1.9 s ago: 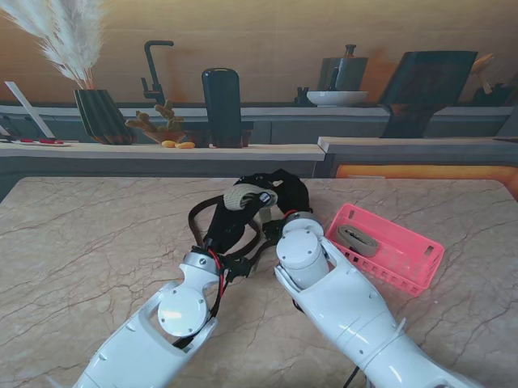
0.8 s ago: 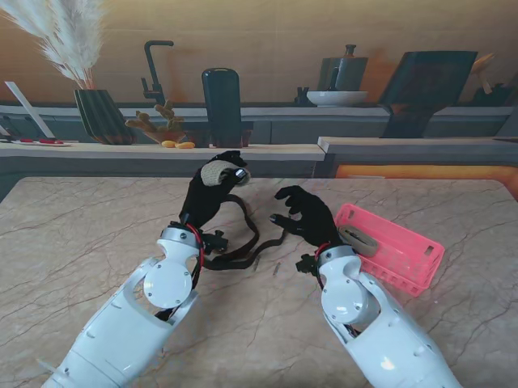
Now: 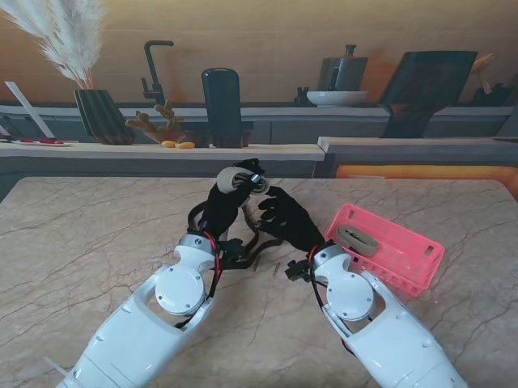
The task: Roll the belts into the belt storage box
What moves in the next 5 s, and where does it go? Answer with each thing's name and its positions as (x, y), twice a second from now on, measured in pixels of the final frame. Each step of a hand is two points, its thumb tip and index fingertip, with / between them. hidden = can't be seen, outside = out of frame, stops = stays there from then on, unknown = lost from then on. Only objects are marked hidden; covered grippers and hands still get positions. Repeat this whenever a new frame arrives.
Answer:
light grey woven belt: (242, 183) (240, 184) (234, 186) (236, 183) (237, 190) (241, 200) (248, 210) (256, 219) (264, 220) (271, 221) (275, 220)
left hand: (258, 177)/(258, 161) (256, 174)/(257, 161) (246, 171)/(247, 161) (245, 163)/(249, 156) (251, 171)/(250, 161) (261, 190)/(254, 176) (265, 213)/(264, 188) (268, 234)/(275, 198) (272, 234)/(275, 196) (276, 234)/(276, 194) (279, 235)/(276, 192)
right hand: (257, 224)/(266, 191) (246, 226)/(248, 198) (244, 230)/(244, 212) (253, 235)/(255, 223) (277, 237)/(278, 219) (286, 235)/(286, 216) (276, 233)/(281, 216) (265, 231)/(276, 216) (270, 225)/(284, 211) (275, 220)/(292, 207) (280, 213)/(299, 203)

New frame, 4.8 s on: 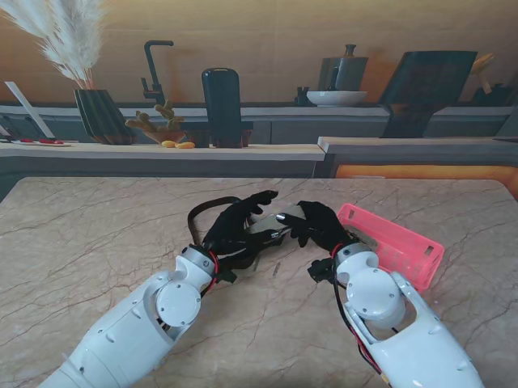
light grey woven belt: (275, 221) (275, 218) (275, 215) (270, 216) (257, 223) (255, 224) (247, 216) (251, 214) (259, 221) (263, 224) (268, 226)
left hand: (278, 234)/(277, 193) (279, 236)/(274, 191) (281, 238)/(272, 188) (282, 236)/(269, 183) (280, 229)/(265, 179) (277, 224)/(271, 195) (271, 214)/(266, 194) (271, 219)/(267, 193) (273, 230)/(273, 198) (274, 234)/(275, 203) (276, 237)/(275, 202)
right hand: (278, 217)/(297, 205) (282, 208)/(301, 201) (287, 199)/(305, 198) (281, 198)/(295, 205) (267, 207)/(269, 222) (266, 222)/(261, 235) (277, 238)/(276, 234) (274, 237)/(277, 226) (260, 229)/(273, 215) (254, 230)/(271, 213) (257, 231)/(276, 214)

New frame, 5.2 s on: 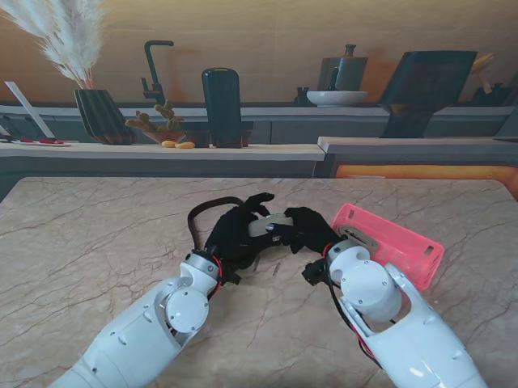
light grey woven belt: (271, 226) (276, 220) (273, 218) (263, 218) (255, 217) (249, 216) (249, 216) (252, 215) (258, 220) (263, 223) (269, 224)
left hand: (279, 238)/(274, 196) (275, 235)/(272, 190) (277, 234)/(272, 186) (277, 231)/(269, 181) (274, 222)/(268, 192) (268, 215)/(265, 199) (268, 216)/(265, 201) (272, 218)/(269, 202) (267, 228)/(273, 204) (267, 230)/(274, 205) (270, 226)/(273, 206)
right hand: (267, 228)/(285, 213) (284, 215)/(302, 206) (285, 210)/(301, 206) (272, 210)/(279, 217) (264, 210)/(260, 232) (263, 226)/(259, 228) (271, 232)/(271, 221) (285, 228)/(288, 218) (264, 225)/(276, 215) (260, 221)/(275, 211) (265, 215)/(280, 206)

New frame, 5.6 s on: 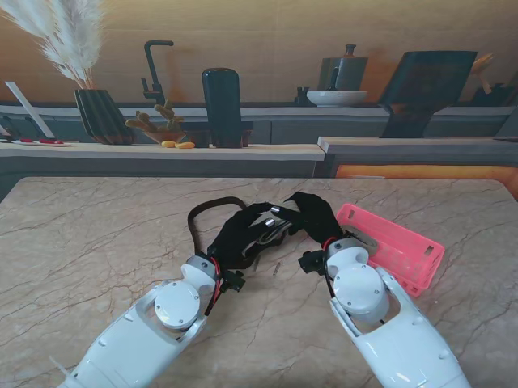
light grey woven belt: (275, 225) (278, 229) (278, 227) (277, 225) (277, 222) (277, 221) (269, 214) (270, 212) (271, 209) (294, 193) (346, 205)
left hand: (274, 221)/(272, 206) (271, 226)/(270, 219) (272, 227)/(270, 219) (277, 233)/(267, 220) (283, 242)/(265, 219) (286, 243)/(265, 217) (276, 230)/(253, 207) (277, 231)/(254, 208) (277, 233)/(256, 209) (282, 230)/(268, 206) (256, 221)/(250, 195)
right hand: (272, 209)/(286, 200) (278, 213)/(287, 202) (275, 210)/(280, 203) (271, 207)/(276, 201) (268, 205)/(274, 200) (269, 203)/(277, 183) (266, 210)/(286, 182) (261, 209)/(284, 185) (255, 207)/(281, 188) (276, 203)/(298, 177) (335, 222)/(341, 188)

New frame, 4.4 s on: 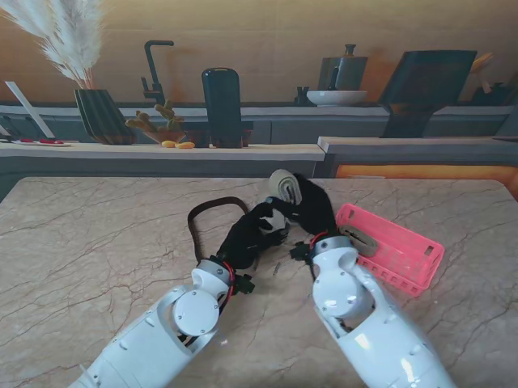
light grey woven belt: (286, 191) (338, 203) (375, 215) (390, 225) (389, 222) (389, 221) (392, 232) (394, 241) (394, 242) (397, 244) hidden
left hand: (287, 231)/(271, 208) (260, 223)/(253, 197) (248, 219)/(241, 193) (245, 217)/(239, 193) (245, 217)/(239, 193) (245, 217)/(239, 193) (244, 217)/(238, 192) stops
right hand: (267, 200)/(291, 175) (326, 219)/(334, 187) (368, 230)/(373, 200) (382, 241)/(390, 211) (379, 237)/(391, 209) (377, 234)/(392, 209) (381, 245)/(396, 221) (384, 254)/(398, 229) (385, 255)/(399, 228) (383, 256)/(401, 225) (371, 250)/(387, 216)

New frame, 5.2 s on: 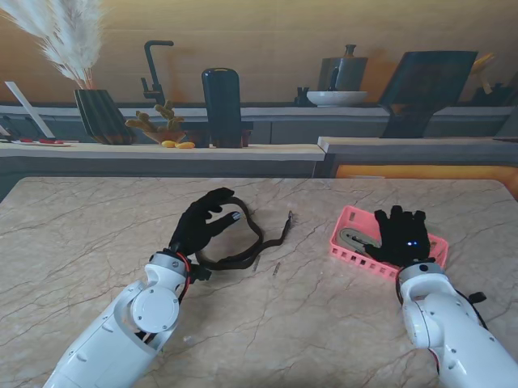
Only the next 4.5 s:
dark brown belt: (232, 234) (232, 234) (232, 234) (232, 234) (233, 235) (234, 238) (235, 241) (234, 236) (234, 227) (233, 224)
left hand: (240, 215)/(234, 192) (238, 215)/(233, 193) (236, 215)/(232, 195) (235, 215)/(231, 196) (235, 215)/(231, 196) (235, 216)/(231, 196) (236, 219)/(232, 197) (244, 232)/(240, 202) (258, 248)/(253, 207) (261, 246)/(255, 206)
right hand: (364, 247)/(378, 212) (342, 243)/(347, 216) (318, 240)/(314, 221) (295, 237)/(281, 226) (292, 237)/(282, 229) (288, 243)/(281, 236) (282, 254)/(279, 246) (274, 238)/(274, 232) (270, 211)/(271, 205) (268, 204)/(269, 198)

